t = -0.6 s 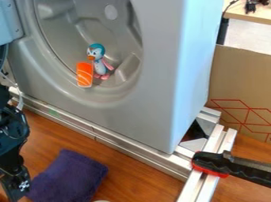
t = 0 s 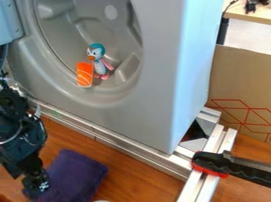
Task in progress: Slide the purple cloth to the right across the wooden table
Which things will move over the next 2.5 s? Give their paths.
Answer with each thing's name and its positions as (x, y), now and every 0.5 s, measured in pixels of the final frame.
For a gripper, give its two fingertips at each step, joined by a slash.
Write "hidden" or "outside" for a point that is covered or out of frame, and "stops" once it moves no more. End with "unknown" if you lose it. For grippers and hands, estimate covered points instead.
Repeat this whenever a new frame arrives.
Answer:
purple cloth: (66, 180) (66, 180) (73, 176) (93, 167) (111, 167) (123, 171)
black robot gripper: (14, 177)/(31, 200) (30, 183)/(48, 200) (41, 179)/(60, 196) (62, 168)/(81, 184) (82, 166)/(102, 182) (95, 169)/(115, 184)

